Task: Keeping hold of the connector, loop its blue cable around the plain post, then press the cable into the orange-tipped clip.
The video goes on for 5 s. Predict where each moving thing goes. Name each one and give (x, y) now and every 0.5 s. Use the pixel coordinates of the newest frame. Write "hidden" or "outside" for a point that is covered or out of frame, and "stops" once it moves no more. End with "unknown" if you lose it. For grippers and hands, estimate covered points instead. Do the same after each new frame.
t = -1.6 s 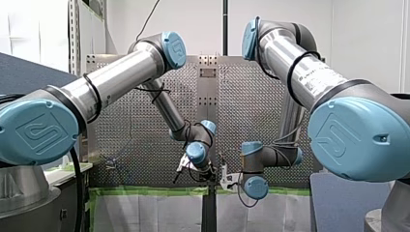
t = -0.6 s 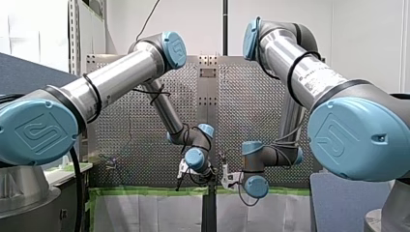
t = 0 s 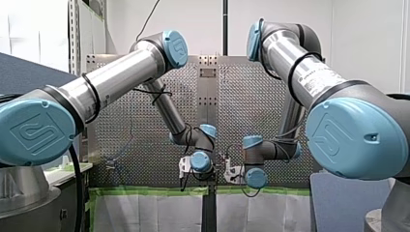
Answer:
robot's left gripper: (209, 167) (209, 161) (208, 159) (208, 158) (206, 156) (205, 153) (204, 150) (200, 149) (198, 149) (199, 150) (204, 150)
robot's right gripper: (246, 171) (250, 167) (253, 166) (254, 165) (255, 162) (255, 159) (256, 154) (261, 152) (266, 151) stops

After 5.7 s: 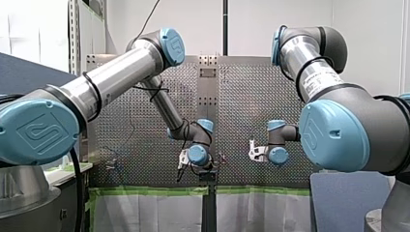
robot's left gripper: (210, 164) (223, 164) (225, 161) (223, 161) (223, 161) (220, 161) (220, 159) (218, 145) (208, 131) (194, 117) (182, 106)

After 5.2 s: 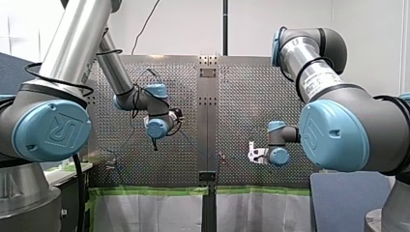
robot's left gripper: (179, 114) (174, 130) (166, 145) (158, 158) stops
robot's right gripper: (265, 155) (266, 155) (270, 144) (271, 128) (269, 127) stops

